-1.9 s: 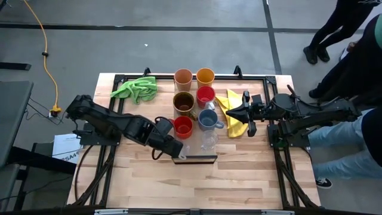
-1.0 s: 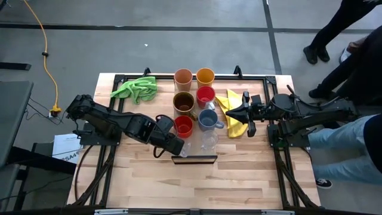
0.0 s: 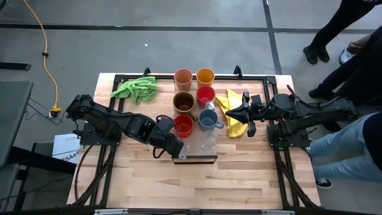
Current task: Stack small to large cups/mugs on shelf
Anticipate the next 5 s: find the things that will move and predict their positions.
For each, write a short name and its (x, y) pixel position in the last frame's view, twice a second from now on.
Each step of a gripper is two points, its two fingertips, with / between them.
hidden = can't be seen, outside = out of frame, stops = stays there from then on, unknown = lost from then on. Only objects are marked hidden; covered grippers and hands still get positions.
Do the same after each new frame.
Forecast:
robot's left gripper: (171, 143)/(171, 143) (173, 145)/(173, 145) (172, 144)/(174, 145) (173, 140)/(178, 142) (174, 140)/(179, 143) (174, 137)/(179, 140) (173, 128)/(176, 132) (163, 96)/(165, 103) (154, 96)/(153, 103) (151, 94)/(150, 100) (157, 98)/(156, 103)
robot's right gripper: (226, 113)/(226, 113) (225, 114)/(225, 114) (224, 114)/(224, 114) (224, 114)/(224, 114) (224, 114)/(224, 114) (224, 114)/(224, 114) (224, 115)/(224, 114) (225, 113)/(225, 113) (225, 106)/(225, 106) (226, 104)/(226, 104) (236, 99)/(236, 99)

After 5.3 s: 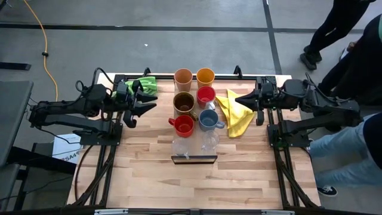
robot's left gripper: (157, 98)/(156, 104) (158, 102)/(158, 103) (151, 100)/(151, 100) (150, 101)/(150, 101) (144, 107)/(144, 107) (140, 110)/(140, 110) (143, 112)/(143, 112) (146, 115)/(146, 115) (141, 115)/(141, 115) (145, 117)/(145, 117) (150, 122)/(150, 122)

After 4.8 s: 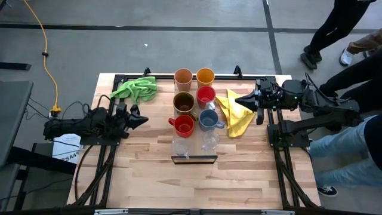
robot's right gripper: (235, 100)/(235, 100) (235, 100)/(235, 100) (237, 102)/(237, 102) (242, 109)/(242, 109) (249, 110)/(249, 110) (245, 112)/(245, 112) (244, 109)/(244, 109) (241, 112)/(241, 112) (240, 115)/(240, 115) stops

